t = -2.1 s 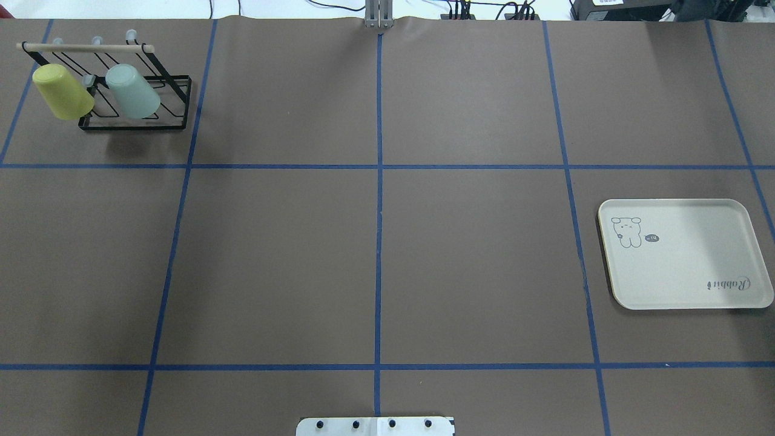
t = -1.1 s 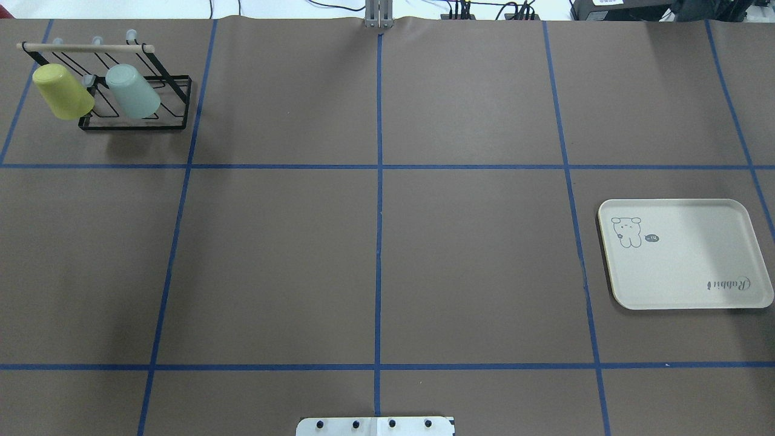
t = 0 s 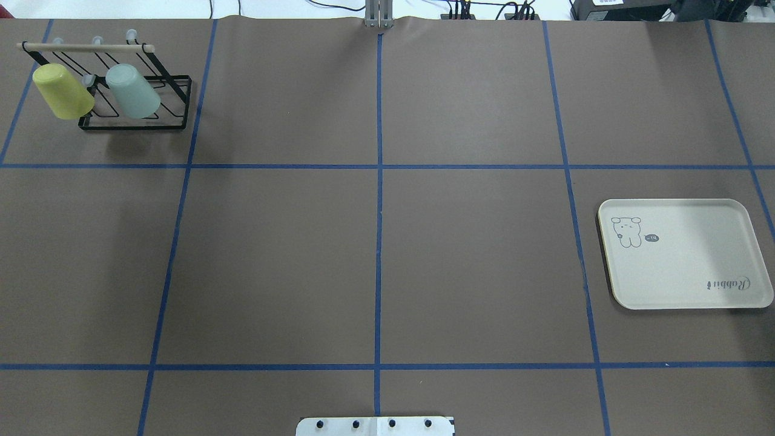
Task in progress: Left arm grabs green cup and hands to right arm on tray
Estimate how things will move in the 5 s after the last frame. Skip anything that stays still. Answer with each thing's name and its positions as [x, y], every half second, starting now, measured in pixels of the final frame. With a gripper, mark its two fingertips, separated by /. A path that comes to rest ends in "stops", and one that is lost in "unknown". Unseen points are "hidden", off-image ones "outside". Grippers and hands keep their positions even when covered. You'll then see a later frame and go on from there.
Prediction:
pale green cup: [132, 91] [132, 91] [132, 91] [132, 91] [132, 91] [132, 91] [133, 91] [134, 90] [125, 79] [108, 70] [111, 64]
robot's left gripper: outside outside/[27, 43] [58, 43]/[103, 48] [88, 67]/[135, 76] [97, 77]/[143, 86] [101, 76]/[147, 85] [102, 77]/[146, 86] [109, 77]/[141, 84] [98, 61]/[131, 68] [73, 51]/[110, 59] [75, 46]/[114, 48]

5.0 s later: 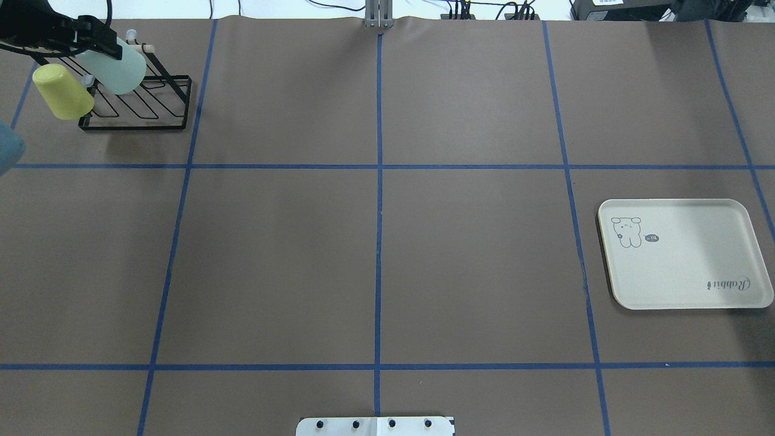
pale green cup: [111, 64] [154, 63] [197, 62] [242, 93] [286, 130] [331, 153] [353, 161] [368, 166] [386, 173] stops
robot's left gripper: [75, 46]/[114, 48] [106, 40]/[138, 28] [172, 66]/[195, 40] [211, 82]/[227, 47] [262, 133]/[275, 94] [316, 178]/[330, 137] [334, 176]/[344, 132] [348, 187]/[359, 144] [363, 190]/[375, 146] stops
robot's right gripper: outside outside [760, 116]/outside [702, 121]/[720, 143] [651, 115]/[658, 143] [574, 117]/[571, 154] [552, 85]/[526, 141] [494, 74]/[475, 138] [424, 102]/[423, 161] [414, 118]/[415, 174] [407, 126]/[410, 172]

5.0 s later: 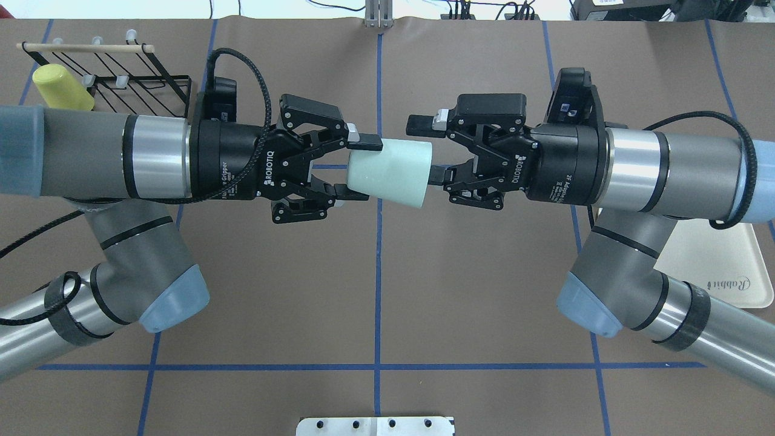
pale green cup: [390, 171] [395, 174] [410, 175] [456, 139] [527, 126] [593, 148] [638, 181] [682, 215] [717, 244] [692, 246] [693, 245]
robot's left gripper: [368, 188]/[380, 145] [367, 189]/[381, 140] [348, 185]/[369, 133] [322, 178]/[350, 135] [263, 141]/[300, 109] [172, 116]/[212, 104] [49, 122]/[88, 130] outside/[4, 158] outside outside outside
robot's right gripper: [407, 126]/[410, 172] [400, 155]/[401, 164] [409, 160]/[409, 162] [454, 119]/[455, 121] [519, 107]/[520, 108] [583, 136]/[585, 137] [665, 193]/[667, 193] [702, 231]/[704, 231] [697, 246]/[699, 246] [675, 242]/[695, 238] [685, 211]/[735, 203]

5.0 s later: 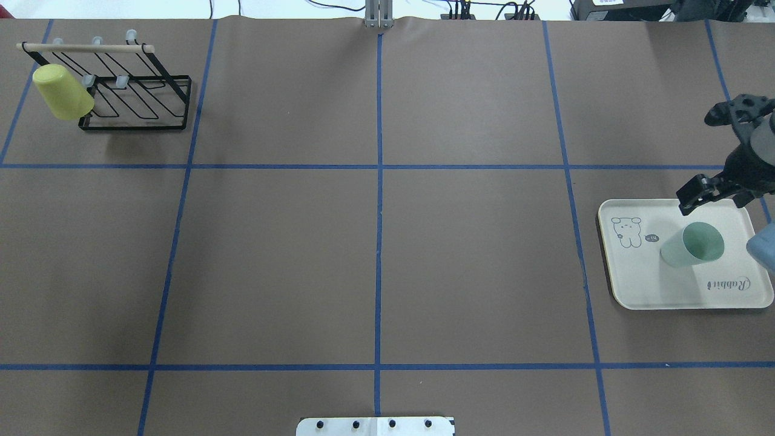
robot's right gripper: [685, 211]/[735, 203] [759, 165]/outside outside outside stops

